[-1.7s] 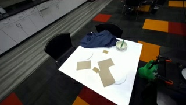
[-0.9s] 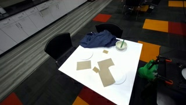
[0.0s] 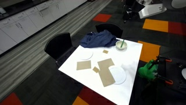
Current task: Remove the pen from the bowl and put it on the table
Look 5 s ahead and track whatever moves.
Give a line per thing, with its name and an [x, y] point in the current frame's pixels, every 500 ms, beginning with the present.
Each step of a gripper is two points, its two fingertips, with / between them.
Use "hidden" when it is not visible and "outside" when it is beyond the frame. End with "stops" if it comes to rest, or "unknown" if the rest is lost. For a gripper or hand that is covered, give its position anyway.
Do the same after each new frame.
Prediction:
gripper: [135, 20]/[125, 23] [133, 28]/[123, 29] [132, 32]/[123, 32] [130, 37]/[121, 38] [130, 39]/[121, 40] [130, 40]/[122, 40] [129, 42]/[123, 42] [127, 43]/[122, 42] [124, 44]/[120, 44] stops

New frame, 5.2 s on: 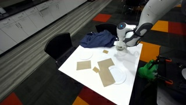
green pen: [122, 44] [122, 44] [121, 42] [121, 41] [121, 41] [121, 42] [120, 45] [118, 49] [118, 52] [118, 56] [118, 56]
gripper: [124, 45]/[121, 44] [123, 45]/[122, 44] [123, 41]/[122, 41] [122, 39]/[121, 39] [122, 39]/[121, 40] [121, 42]/[121, 42] [120, 44]/[119, 45] [119, 49]/[118, 49] [119, 52]/[119, 53] [121, 50]/[118, 54] [120, 43]/[116, 49]

